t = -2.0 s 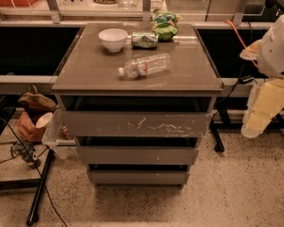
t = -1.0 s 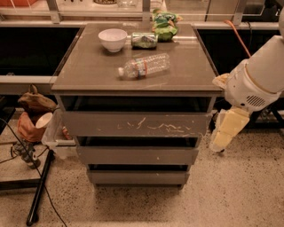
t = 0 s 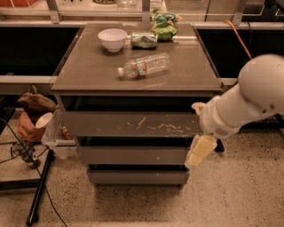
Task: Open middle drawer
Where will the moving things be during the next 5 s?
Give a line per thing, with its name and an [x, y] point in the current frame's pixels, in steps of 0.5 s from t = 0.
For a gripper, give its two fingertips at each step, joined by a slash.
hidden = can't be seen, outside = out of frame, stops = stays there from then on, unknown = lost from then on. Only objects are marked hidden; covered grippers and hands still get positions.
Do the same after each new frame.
robot gripper: [193, 106]/[189, 166] [182, 115]/[176, 172] [183, 111]/[175, 168] [175, 125]/[164, 176] [166, 135]/[154, 181] [160, 141]/[148, 183] [158, 142]/[146, 183] [156, 139]/[143, 177] [154, 139]/[140, 174] [151, 139]/[138, 173] [148, 140]/[136, 171]

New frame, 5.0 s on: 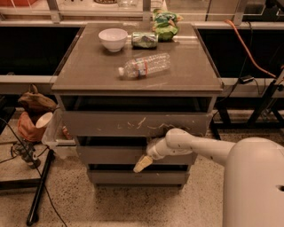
gray drawer: [138, 152] [138, 153] [138, 153] [138, 154] [138, 155] [138, 155] [138, 156] [137, 159] [137, 161] [137, 162] [137, 164]
robot gripper: [148, 140]/[136, 171] [147, 141]/[136, 173] [147, 141]/[137, 175] [147, 142]/[137, 177] [146, 144]/[137, 180] [147, 145]/[137, 182] [147, 149]/[138, 187] [148, 154]/[138, 192] [148, 160]/[138, 198] [147, 162]/[137, 201] [147, 165]/[135, 205]

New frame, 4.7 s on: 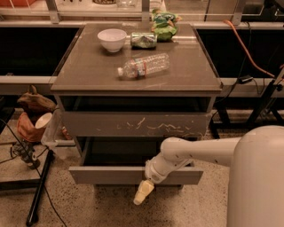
gray drawer: [137, 163] [137, 164] [137, 165] [137, 166] [136, 167] [136, 169] [136, 171] [136, 172] stops
robot gripper: [147, 163]/[136, 203] [147, 166]/[134, 206] [146, 167]/[133, 207] [145, 168]/[132, 209] [145, 172]/[132, 212] [145, 175]/[132, 216] [145, 178]/[131, 219] [144, 180]/[130, 222] [145, 184]/[130, 225] [141, 180]/[128, 222] [134, 179]/[123, 219]

